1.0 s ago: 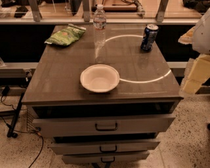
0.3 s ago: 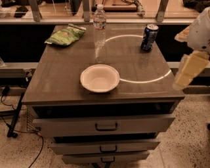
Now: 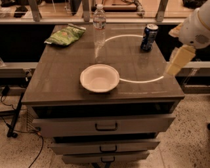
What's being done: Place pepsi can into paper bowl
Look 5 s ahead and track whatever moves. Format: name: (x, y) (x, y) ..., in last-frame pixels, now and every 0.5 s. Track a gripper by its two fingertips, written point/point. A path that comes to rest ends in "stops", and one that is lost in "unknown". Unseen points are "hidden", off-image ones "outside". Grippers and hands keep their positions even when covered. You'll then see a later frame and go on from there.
blue pepsi can: (149, 38) (149, 38) (149, 38) (149, 38) (149, 38) (141, 39) (136, 36) (135, 37) (128, 36) (124, 37) (120, 37)
robot gripper with yellow fingers: (167, 75)/(170, 33) (157, 60)/(168, 25) (150, 47)/(167, 20) (146, 44)/(163, 22) (142, 43)/(150, 28) (136, 41)/(141, 31) (132, 37)/(136, 28) (131, 38)/(135, 29) (124, 38)/(128, 29) (120, 39)/(124, 28) (115, 39)/(119, 28)

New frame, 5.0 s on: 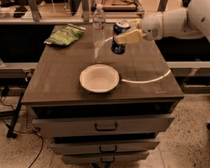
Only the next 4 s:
blue pepsi can: (120, 37) (116, 48) (114, 55) (108, 58) (107, 62) (106, 65) (104, 69) stops
robot gripper with yellow fingers: (115, 39)/(119, 28) (111, 51)/(115, 39) (108, 57)/(112, 45) (102, 61)/(106, 49) (102, 64)/(105, 53) (100, 68)/(104, 56) (98, 71)/(102, 60) (99, 73)/(103, 58) (103, 80)/(109, 51)

